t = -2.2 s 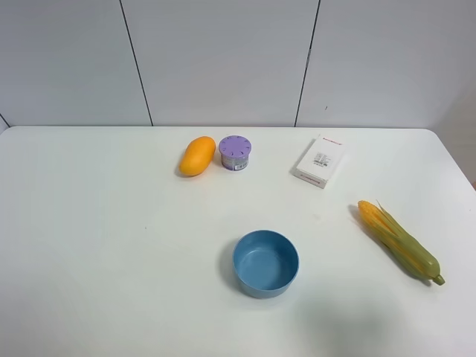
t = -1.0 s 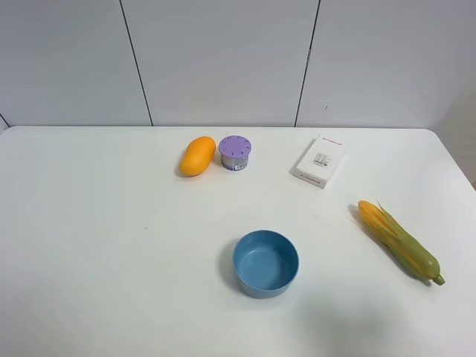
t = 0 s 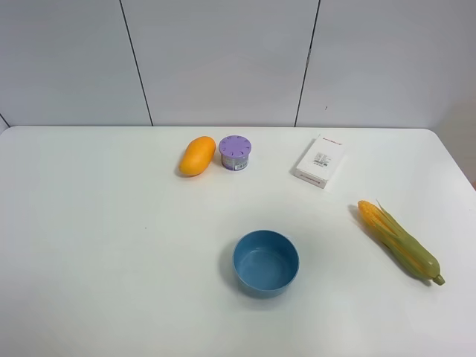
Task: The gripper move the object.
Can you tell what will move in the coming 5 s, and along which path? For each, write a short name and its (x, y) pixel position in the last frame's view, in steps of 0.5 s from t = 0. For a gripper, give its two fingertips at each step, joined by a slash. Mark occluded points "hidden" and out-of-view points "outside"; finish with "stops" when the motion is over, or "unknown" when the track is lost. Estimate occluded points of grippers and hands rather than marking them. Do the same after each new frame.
black robot gripper: outside (460, 68)/(475, 103) (406, 87)/(470, 120) (397, 95)/(457, 129) (363, 97)/(418, 127) (325, 99)/(373, 122) (313, 130)/(358, 148) (308, 149)/(350, 167) (305, 147)/(346, 165) (301, 154)/(341, 173) (299, 159)/(336, 178)

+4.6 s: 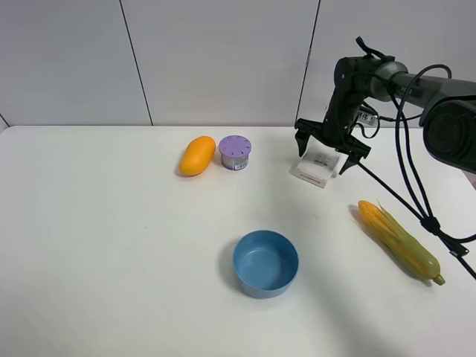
white cardboard box: (320, 161) (320, 161) (324, 158) (327, 152) (297, 83) (192, 111) (165, 178) (171, 197) (176, 213) (177, 218) (181, 223)
black robot gripper: (300, 156)/(340, 175) (298, 160)/(336, 178) (304, 161)/(341, 171) (308, 159)/(345, 161) (283, 104)/(320, 88) (189, 141)/(212, 113) (165, 204)/(184, 176) (171, 222)/(188, 193) (176, 237)/(192, 207) (177, 242)/(197, 210) (174, 242)/(207, 207)

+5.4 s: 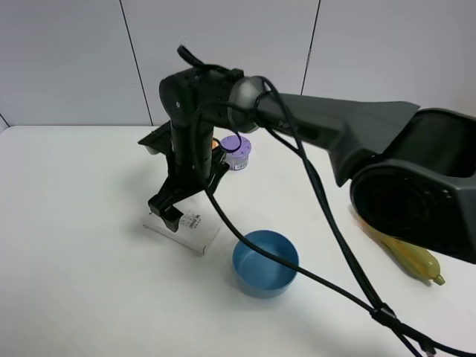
black robot gripper: (173, 231)/(209, 195) (200, 154)/(245, 118) (268, 90)/(320, 60) (363, 55)/(412, 33) (445, 24)/(475, 4) outside outside outside outside outside outside

